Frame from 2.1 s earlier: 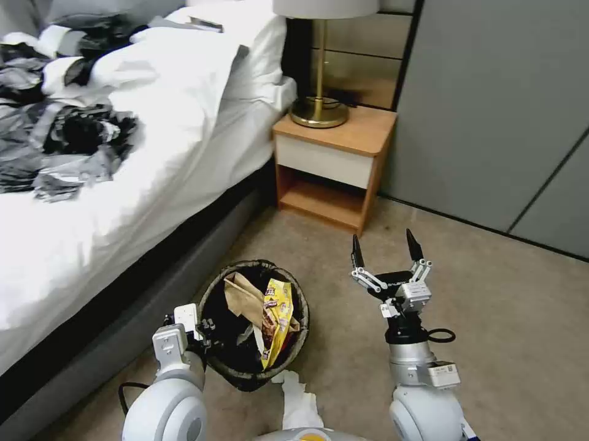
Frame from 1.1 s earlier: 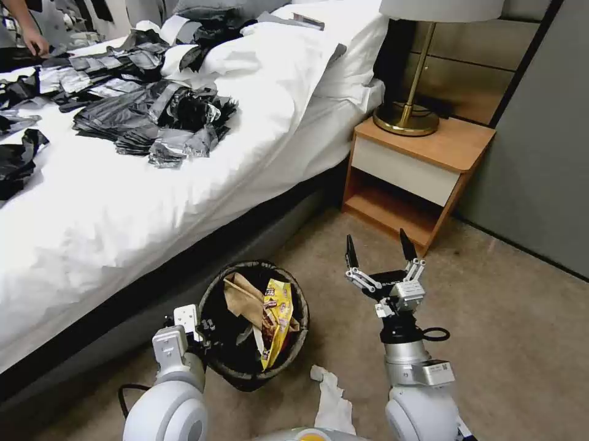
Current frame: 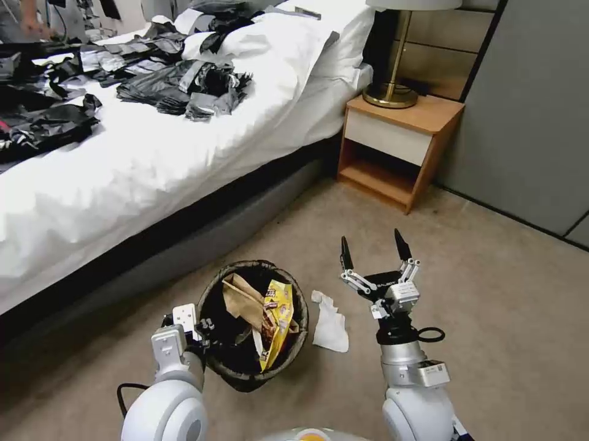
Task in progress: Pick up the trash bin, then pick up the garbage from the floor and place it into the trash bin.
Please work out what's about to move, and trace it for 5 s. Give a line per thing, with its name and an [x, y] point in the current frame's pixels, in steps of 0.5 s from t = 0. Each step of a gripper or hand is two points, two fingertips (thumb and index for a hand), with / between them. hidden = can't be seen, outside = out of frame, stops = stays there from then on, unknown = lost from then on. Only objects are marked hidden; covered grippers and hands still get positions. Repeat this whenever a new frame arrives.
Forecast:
black-lined trash bin: [253, 325] [250, 318] [248, 315] [248, 313] [249, 317] [250, 320] [250, 319] [250, 319] [252, 319] [254, 321] [256, 324]
white paper tissue: [329, 324] [329, 329] [329, 329] [329, 329] [329, 329] [329, 329] [329, 328] [332, 325] [332, 323] [315, 283] [294, 234]
yellow snack wrapper: [275, 322] [275, 315] [273, 312] [274, 311] [276, 314] [277, 317] [277, 316] [278, 316] [279, 317] [282, 319] [285, 321]
human hand on the left: [50, 32]/[47, 39] [23, 44]/[18, 50] [25, 47]/[19, 52] [21, 47]/[17, 53] [43, 33]/[48, 40] [42, 37]/[44, 43] [47, 40]/[49, 45] [62, 35]/[61, 42] [56, 34]/[56, 40] stops
human hand on the right: outside outside outside outside [20, 34]/[28, 39] [48, 37]/[54, 42] [63, 30]/[67, 37] [81, 34]/[87, 40] [62, 32]/[66, 40] stops
robot's right gripper: [395, 232]/[345, 240] [394, 226]/[346, 234] [368, 243]/[330, 245] [350, 287]/[318, 294] [344, 310]/[315, 319] [344, 318]/[316, 327] [342, 320]/[320, 328] [338, 320]/[327, 324] [335, 317]/[335, 317] [330, 296]/[330, 296] [309, 208]/[309, 208]

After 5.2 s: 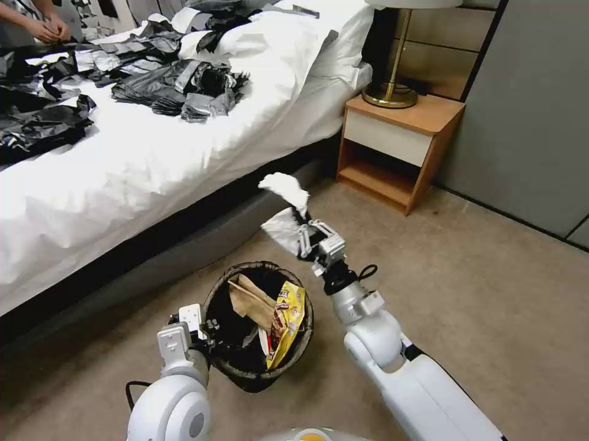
white paper tissue: [285, 214] [242, 293] [239, 316] [239, 317] [242, 322] [247, 334] [248, 340] [246, 343] stops
human hand on the right: [59, 32]/[62, 40] [59, 33]/[62, 40] [59, 33]/[63, 40] [58, 34]/[62, 41] [59, 34]/[62, 41] [57, 34]/[62, 41] [59, 37]/[65, 43] [59, 38]/[64, 43] [58, 36]/[62, 42] [65, 36]/[71, 42] [85, 40]/[95, 45]
robot's right gripper: [287, 203]/[287, 203] [234, 286]/[234, 286] [243, 305]/[243, 305] [246, 303]/[242, 307] [264, 292]/[241, 315] [275, 295]/[243, 330] [290, 290]/[259, 323] [297, 277]/[266, 312] [325, 224]/[276, 254] [404, 233]/[352, 243] [413, 251]/[364, 258]

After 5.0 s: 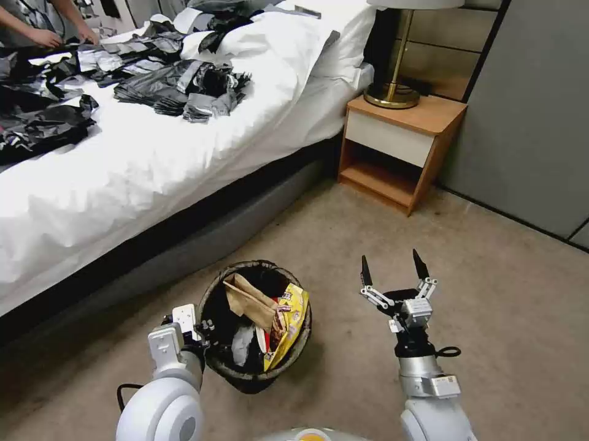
human hand on the left: [61, 40]/[58, 47] [108, 36]/[104, 42] [215, 25]/[212, 31] [300, 21]/[296, 27] [391, 18]/[387, 25] [500, 28]/[494, 35] outside outside outside outside outside
human hand on the right: [85, 40]/[95, 45] [133, 36]/[141, 41] [236, 27]/[242, 32] [315, 25]/[321, 31] [402, 26]/[408, 31] [517, 36]/[523, 41] outside outside outside outside outside
robot's right gripper: [413, 251]/[364, 258] [410, 248]/[363, 254] [407, 243]/[359, 250] [398, 243]/[351, 253] [391, 244]/[345, 256] [389, 246]/[342, 257] [388, 247]/[341, 259] [387, 248]/[340, 261] stops

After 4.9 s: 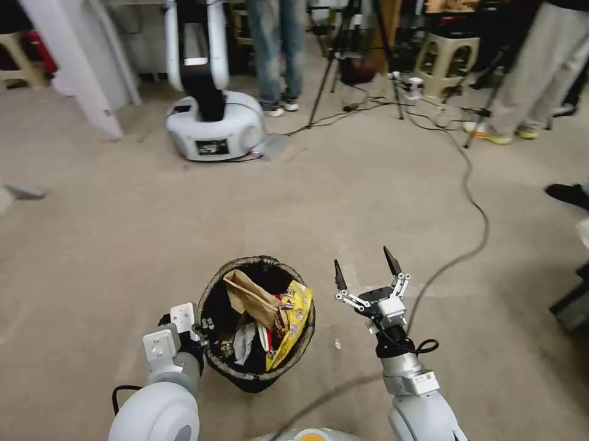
black-lined trash bin: [256, 322] [257, 325] [259, 328] [259, 334] stops
white paper tissue: [244, 341] [245, 343] [247, 346] [254, 355] stops
brown paper bag: [254, 300] [255, 301] [256, 304] [256, 311] stops
robot's left gripper: [205, 312]/[205, 312] [205, 312]/[206, 312] [210, 318]/[210, 318] [212, 327]/[212, 327] [213, 331]/[213, 331] [209, 332]/[226, 324] [201, 329]/[237, 313] [192, 317]/[231, 302] [165, 271]/[214, 265] [183, 278]/[233, 278] [182, 285]/[232, 285]
robot's right gripper: [384, 249]/[337, 262] [383, 249]/[337, 263] [382, 250]/[336, 263] [381, 254]/[334, 268] [379, 255]/[332, 270] [376, 259]/[330, 274] [372, 261]/[326, 278] [371, 262]/[325, 279] [399, 254]/[350, 263] [411, 265]/[359, 270] [412, 266]/[361, 271]

